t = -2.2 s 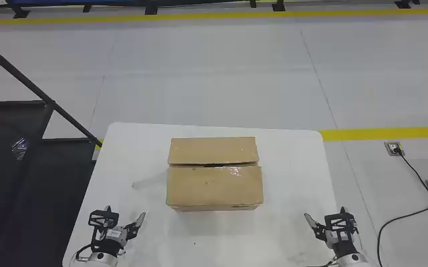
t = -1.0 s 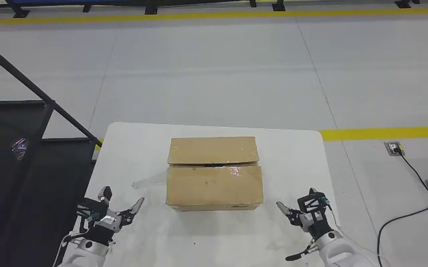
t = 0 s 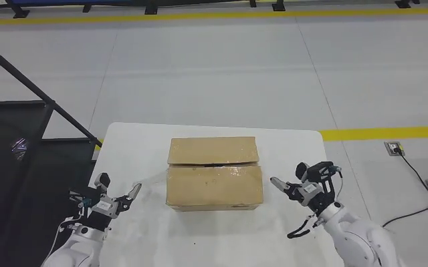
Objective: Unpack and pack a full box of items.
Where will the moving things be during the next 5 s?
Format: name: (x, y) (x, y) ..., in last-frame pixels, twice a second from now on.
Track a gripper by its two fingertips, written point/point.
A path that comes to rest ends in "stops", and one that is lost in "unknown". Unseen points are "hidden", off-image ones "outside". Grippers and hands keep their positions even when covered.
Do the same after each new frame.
cardboard box: (215, 174) (215, 174) (215, 174) (215, 174) (215, 181) (215, 187) (215, 187) (215, 185) (215, 178) stops
robot's left gripper: (101, 174)/(142, 185) (103, 172)/(142, 184) (102, 174)/(141, 186) (104, 173)/(143, 189) (147, 192)/(172, 229) (149, 194)/(174, 227) (151, 193)/(176, 225) (153, 193)/(178, 225) (154, 194)/(180, 226) (152, 196)/(179, 227) (151, 197)/(178, 228)
robot's right gripper: (270, 180)/(300, 166) (268, 180)/(270, 167) (261, 174)/(259, 167) (260, 215)/(249, 189) (255, 255)/(254, 223) (265, 195)/(251, 186) (260, 177)/(248, 183) (252, 147)/(245, 163) (235, 117)/(242, 130) (231, 107)/(246, 119) (231, 109)/(246, 121)

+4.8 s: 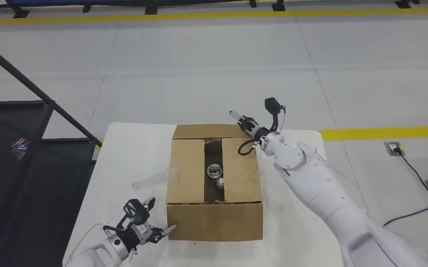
cardboard box: (215, 180) (215, 176) (215, 176) (215, 176) (215, 176) (213, 176) (208, 175) stops
robot's left gripper: (151, 197)/(178, 227) (141, 191)/(170, 220) (114, 186)/(148, 207) (123, 189)/(155, 212) (135, 187)/(167, 215) (141, 178)/(177, 201) (116, 179)/(155, 192) (106, 185)/(145, 195) (103, 185)/(142, 194) (79, 169)/(125, 184) (156, 160)/(189, 193)
robot's right gripper: (230, 112)/(247, 124) (223, 115)/(225, 126) (198, 159)/(213, 168) (194, 156)/(204, 172) (189, 150)/(191, 165) (164, 160)/(167, 168) (170, 169)/(169, 170) (200, 185)/(197, 171) (217, 179)/(212, 166) (228, 185)/(219, 167) (275, 213)/(265, 175)

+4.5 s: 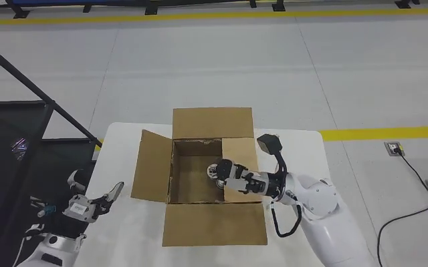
robot's left gripper: (78, 170)/(125, 184) (149, 160)/(183, 194) (186, 161)/(214, 191) (208, 171)/(232, 184) (224, 170)/(243, 174) (229, 164)/(246, 170) (252, 159)/(273, 167) (268, 163)/(294, 171) (270, 160)/(294, 165) (254, 138)/(272, 147) (163, 147)/(169, 160)
robot's right gripper: (227, 184)/(218, 167) (272, 213)/(261, 174) (283, 213)/(274, 176) (280, 209)/(275, 174) (288, 212)/(283, 178) (289, 209)/(284, 176) (322, 201)/(313, 168) (338, 207)/(335, 178) (339, 203)/(337, 178) (302, 202)/(317, 168) (226, 197)/(255, 163)

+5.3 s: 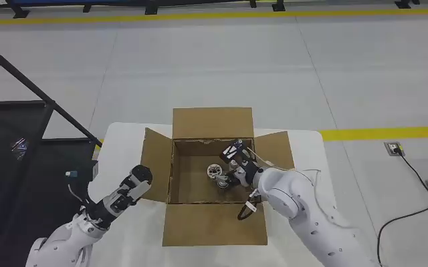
small white bottle: (233, 166) (234, 165) (234, 165) (231, 162) (269, 147) (309, 156) (317, 175) (316, 179) stops
small spray can: (223, 183) (223, 183) (224, 183) (224, 183) (224, 183) (224, 183) (224, 183) (224, 183) (224, 183) (224, 183) (226, 174)
robot's left gripper: (147, 168)/(148, 184) (138, 172)/(135, 192) (138, 172)/(134, 191) (137, 171)/(133, 190) (146, 166)/(142, 186) (150, 164)/(146, 183) (150, 164)/(146, 183) (150, 164)/(146, 183) (149, 164)/(146, 183) (142, 167)/(137, 183) (142, 167)/(137, 183)
robot's right gripper: (215, 179)/(243, 153) (219, 173)/(246, 152) (219, 174)/(243, 155) (227, 162)/(232, 157) (249, 146)/(257, 141) (326, 152)/(335, 151) (318, 172)/(325, 171) (305, 171)/(337, 168) (235, 178)/(270, 150) (209, 190)/(237, 169) (218, 184)/(228, 177)

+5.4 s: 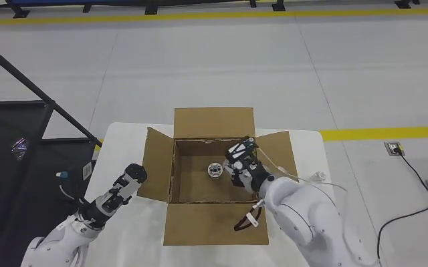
small spray can: (229, 166) (277, 176) (307, 199) hidden hidden hidden (306, 199) stops
cylindrical metal part: (215, 170) (215, 170) (215, 170) (215, 170) (215, 170) (215, 170) (215, 170) (212, 169) (219, 170) (258, 178) (320, 183)
robot's left gripper: (142, 167)/(137, 183) (142, 167)/(137, 183) (142, 167)/(137, 183) (142, 167)/(137, 183) (142, 167)/(138, 185) (127, 172)/(118, 187) stops
robot's right gripper: (228, 166)/(237, 159) (320, 182)/(332, 181) (309, 199)/(319, 198) (295, 197)/(318, 194) (295, 169)/(342, 159) (212, 181)/(244, 158) (199, 180)/(228, 163) (203, 174)/(221, 164) (198, 172)/(212, 164) (249, 181)/(267, 170) (312, 182)/(330, 177)

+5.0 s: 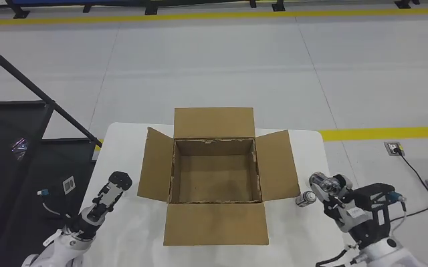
cardboard box: (216, 174) (216, 174) (216, 174) (216, 174) (216, 174) (212, 174) (207, 174) stops
cylindrical metal part: (324, 184) (341, 201) (332, 213) (321, 215) (318, 216) stops
robot's right gripper: (313, 183)/(332, 177) (333, 200)/(349, 201) (322, 210)/(338, 210) (311, 211)/(329, 211) (320, 192)/(361, 193) (271, 179)/(303, 170) (256, 177)/(288, 168) (308, 194)/(348, 191) (313, 203)/(354, 202) (304, 218)/(339, 211) (305, 220)/(333, 214)

